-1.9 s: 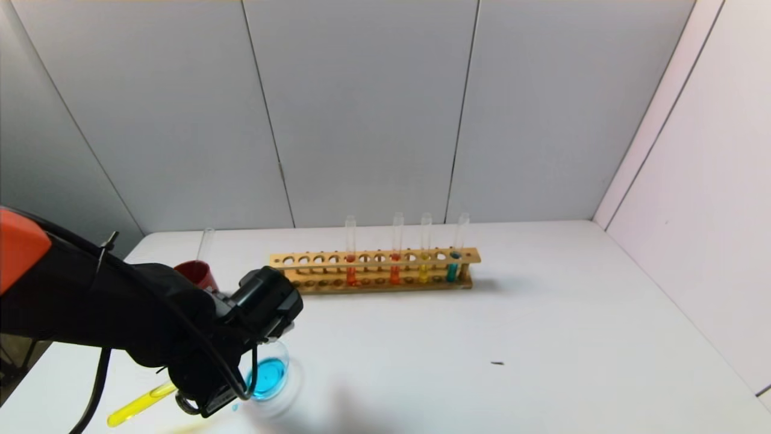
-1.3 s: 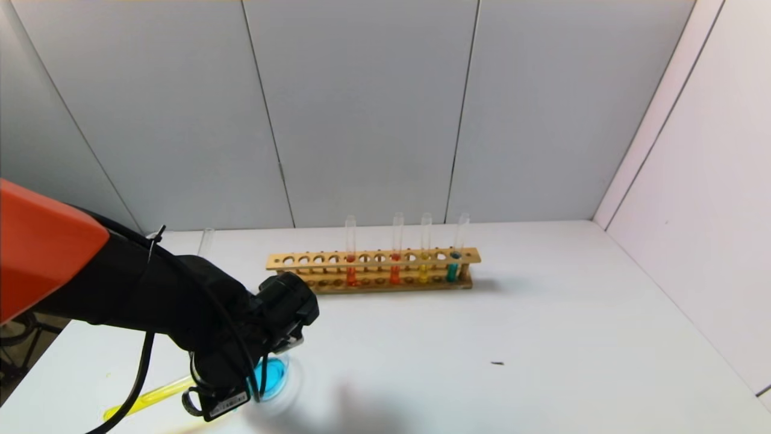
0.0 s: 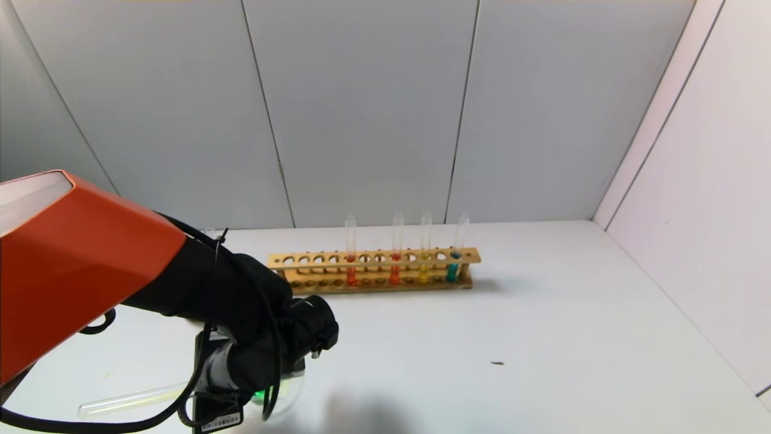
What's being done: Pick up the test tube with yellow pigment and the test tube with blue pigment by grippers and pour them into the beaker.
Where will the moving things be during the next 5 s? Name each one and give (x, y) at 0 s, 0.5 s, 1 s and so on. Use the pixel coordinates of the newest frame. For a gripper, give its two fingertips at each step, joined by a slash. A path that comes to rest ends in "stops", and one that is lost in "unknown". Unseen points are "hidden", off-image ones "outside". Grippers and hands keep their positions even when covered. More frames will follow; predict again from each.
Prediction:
test tube with yellow pigment: (170, 393) (179, 385) (187, 377) (189, 380) (188, 382) (182, 378) (189, 354) (195, 329) (180, 272) (161, 225) (155, 242)
robot's left gripper: (204, 380)/(204, 391) (214, 373)/(213, 384) (220, 367)/(220, 378) (223, 369)/(222, 380) (224, 371)/(223, 382) (217, 368)/(217, 379) (237, 354)/(241, 363) (223, 293)/(232, 297) (184, 210)/(195, 210) (147, 186)/(158, 185) (143, 210)/(154, 209)

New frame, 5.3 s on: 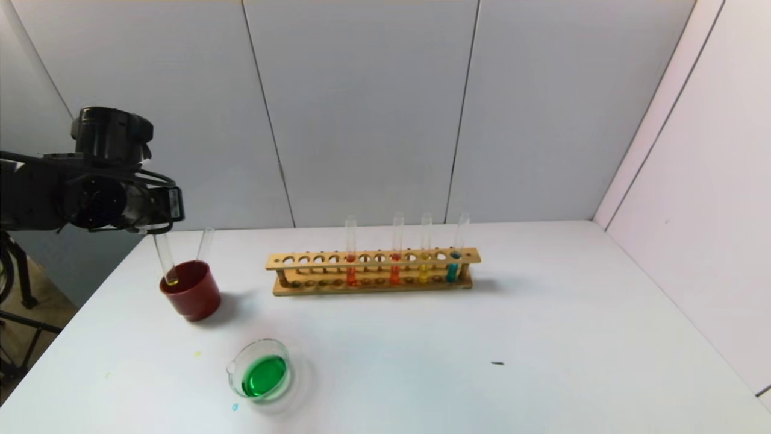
test tube with yellow pigment: (163, 248) (175, 264) (183, 272) (190, 273) (199, 270) stops
robot's left gripper: (154, 214)/(164, 212) (170, 233)/(180, 232) (177, 252)/(186, 251) (177, 261)/(187, 260) (152, 257)/(198, 253) (106, 224)/(180, 220) (27, 195)/(123, 193) outside outside outside outside

